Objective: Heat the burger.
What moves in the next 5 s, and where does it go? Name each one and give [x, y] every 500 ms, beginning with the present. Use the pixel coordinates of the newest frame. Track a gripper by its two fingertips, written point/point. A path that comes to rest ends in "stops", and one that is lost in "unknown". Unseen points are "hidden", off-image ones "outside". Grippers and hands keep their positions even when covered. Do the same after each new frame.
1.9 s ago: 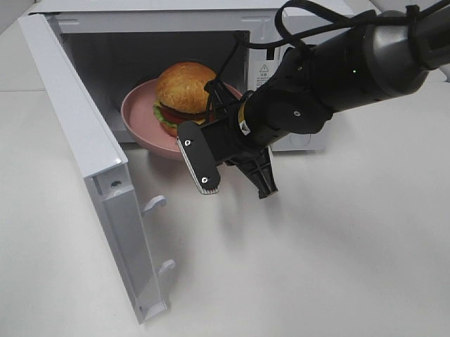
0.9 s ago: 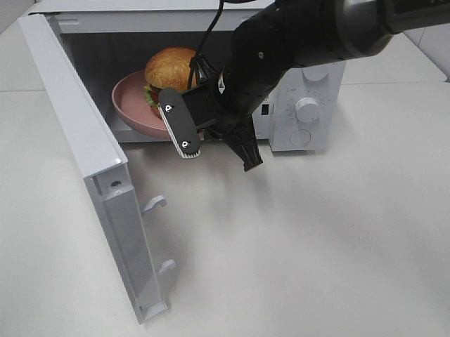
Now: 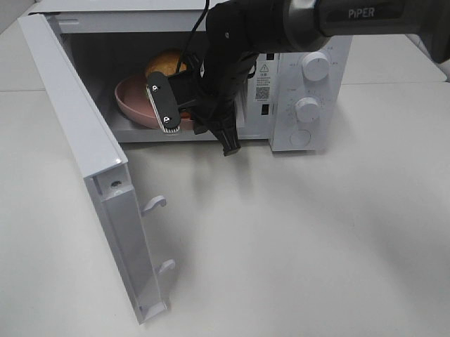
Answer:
right gripper: [197, 128]/[194, 119] [195, 123]/[192, 102] [193, 119]/[193, 90] [196, 117]/[217, 89] [209, 110]/[246, 83] [257, 83]/[301, 58] [367, 73]/[420, 57] outside outside outside outside

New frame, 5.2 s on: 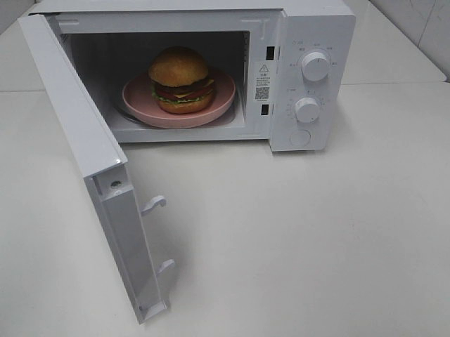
white microwave door: [94, 163] [94, 163] [94, 163] [94, 163] [94, 163] [100, 159] [129, 129] [161, 92] [161, 88] stops
left gripper: outside outside outside outside outside outside [73, 106]/[62, 81] [122, 94]/[114, 70] [201, 84]/[192, 59] [249, 88]/[243, 72] [253, 107]/[254, 102]

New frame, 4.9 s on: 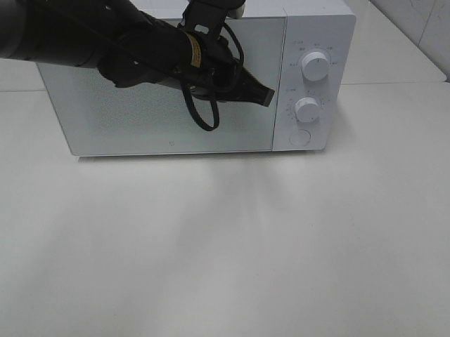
left gripper: [271, 100]/[271, 94] [182, 137]/[185, 133] [100, 155]/[105, 152] [57, 147]/[62, 145] outside outside outside outside outside outside outside

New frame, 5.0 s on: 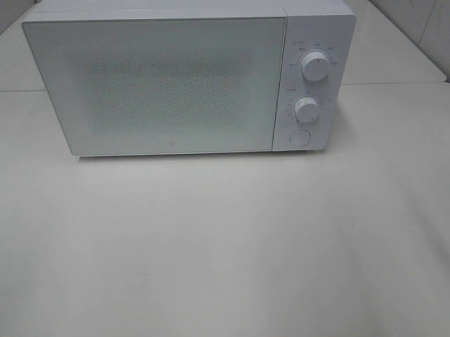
right gripper: outside [403, 52]/[444, 45] [355, 64]/[409, 54] [301, 90]/[353, 80] [285, 108]/[334, 102] [288, 109]/[335, 105] [278, 109]/[327, 103] [278, 112]/[326, 106] [287, 108]/[331, 105] [291, 105]/[333, 103] [287, 104]/[330, 101]

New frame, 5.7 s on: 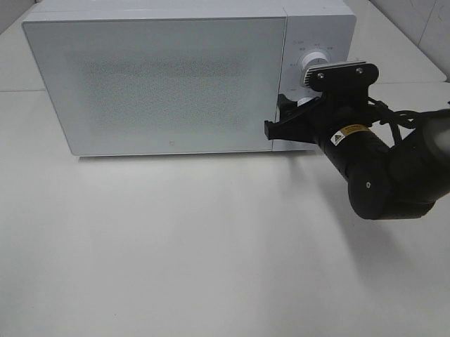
right gripper: [281, 101]/[326, 99] [288, 107]/[323, 105] [295, 113]/[320, 110] [295, 112]/[320, 111] [296, 105]/[318, 117] [303, 100]/[310, 123] [304, 100]/[308, 124] [304, 102]/[311, 130] [296, 108]/[312, 135] [259, 124]/[299, 129] [250, 129]/[289, 117]

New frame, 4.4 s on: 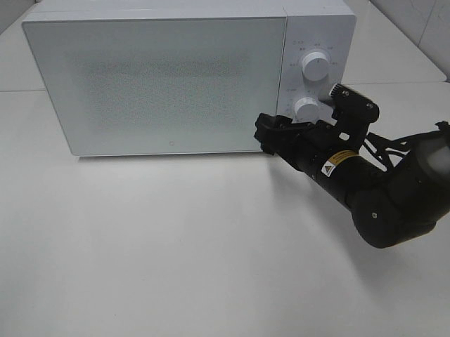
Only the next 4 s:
right gripper: [263, 121]/[302, 132] [251, 129]/[290, 120] [267, 150]/[300, 134] [293, 155]/[321, 150] [332, 153]/[368, 157] [393, 170]/[439, 167] [437, 184]/[449, 181] outside outside

